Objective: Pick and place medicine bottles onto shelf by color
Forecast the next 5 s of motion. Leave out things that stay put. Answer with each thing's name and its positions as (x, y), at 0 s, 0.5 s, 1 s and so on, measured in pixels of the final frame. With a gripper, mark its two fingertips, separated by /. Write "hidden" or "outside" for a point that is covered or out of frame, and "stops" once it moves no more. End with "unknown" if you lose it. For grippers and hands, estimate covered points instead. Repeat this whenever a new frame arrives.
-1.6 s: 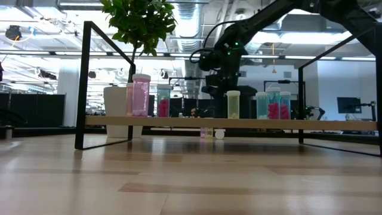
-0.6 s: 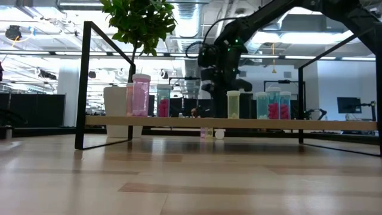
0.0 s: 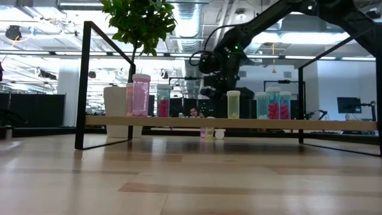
amber medicine bottle: (220, 134) (220, 134) (221, 134) (219, 134) (213, 134) (213, 134) (214, 134) (221, 135) (228, 135) (233, 124) (237, 109)
pale yellow medicine bottle: (210, 127) (210, 131) (211, 134) (210, 134) (207, 134) stops
robot's right gripper: (222, 118)/(216, 117) (224, 118)/(218, 118) (225, 119)/(219, 118) (230, 132)/(223, 131) (221, 128)/(213, 126) (217, 129)/(209, 126) (218, 132)/(211, 129) (228, 134)/(222, 133) (239, 143)/(234, 143) (239, 134)/(235, 134) (240, 120)/(237, 120)

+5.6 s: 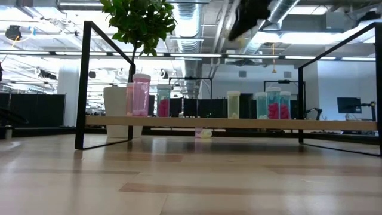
amber medicine bottle: (238, 39) (242, 7) (242, 1) hidden hidden hidden hidden (227, 1) (207, 42) (200, 75) (192, 99)
robot's left gripper: outside outside outside outside outside outside outside outside (201, 40)/(207, 34) (197, 79)/(203, 76) (189, 95)/(194, 94)
robot's right gripper: (229, 42)/(228, 41) (231, 6)/(231, 3) outside outside outside outside outside outside/(316, 8) outside/(330, 2) outside/(331, 7) outside/(331, 7)

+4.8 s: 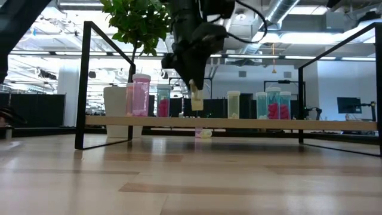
amber medicine bottle: (196, 95) (187, 100) (188, 101) (189, 102) stops
robot's left gripper: (194, 91)/(199, 89) (184, 96)/(188, 95) (186, 96)/(189, 95) (190, 102)/(191, 101) (189, 105)/(190, 104) (196, 83)/(201, 78) (204, 65)/(214, 60) (205, 88)/(216, 87) (203, 115)/(214, 115) (205, 115)/(216, 115) (204, 118)/(214, 117)
robot's right gripper: outside/(331, 7) outside/(331, 7) outside/(331, 7) outside/(330, 7) outside/(328, 9) outside/(329, 9) (330, 4)/(324, 13) (322, 10)/(321, 15) stops

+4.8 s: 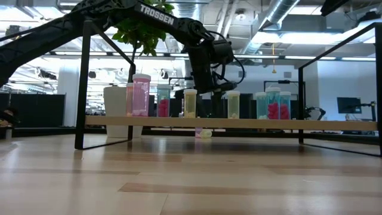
robot's left gripper: (206, 116)/(217, 115) (204, 128)/(215, 127) (200, 129)/(211, 128) (198, 128)/(208, 127) (201, 129)/(211, 127) (208, 126)/(219, 124) (204, 126)/(214, 124) (202, 126)/(212, 124) (205, 126)/(214, 122) (210, 126)/(220, 122) (214, 125)/(225, 121)

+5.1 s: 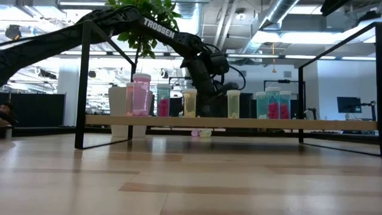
pale yellow medicine bottle: (205, 134) (207, 134) (209, 134) (211, 134) (213, 134) stops
robot's left gripper: (215, 125)/(225, 121) (196, 127)/(205, 126) (194, 131)/(203, 130) (199, 131)/(206, 130) (214, 127)/(219, 126) (195, 112)/(198, 116) (191, 118)/(196, 122) (190, 129)/(195, 130) (198, 123)/(203, 124) (202, 121)/(204, 123) (200, 125)/(201, 128)

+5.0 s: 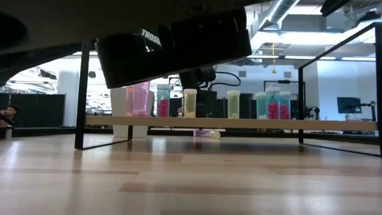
pink medicine bottle: (204, 133) (204, 133) (204, 133) (204, 133) (204, 133) (204, 133) (204, 121) (217, 93) (265, 68) (289, 33) (299, 4)
robot's left gripper: (200, 125)/(201, 128) (202, 126)/(202, 128) (199, 126)/(200, 128) (199, 133)/(200, 134) (200, 134)/(201, 134) (198, 134)/(199, 135) (199, 125)/(201, 125) (223, 96)/(225, 92) (263, 75)/(266, 68) (289, 40)/(295, 30) (297, 6)/outside
robot's right gripper: (320, 12)/(322, 15) (320, 12)/(322, 15) (320, 12)/(322, 15) (320, 12)/(322, 15) (320, 12)/(322, 15) (320, 12)/(322, 15) (320, 12)/(322, 15) (320, 12)/(322, 15) (320, 12)/(322, 15) (311, 6)/(315, 11) (311, 6)/(315, 11)

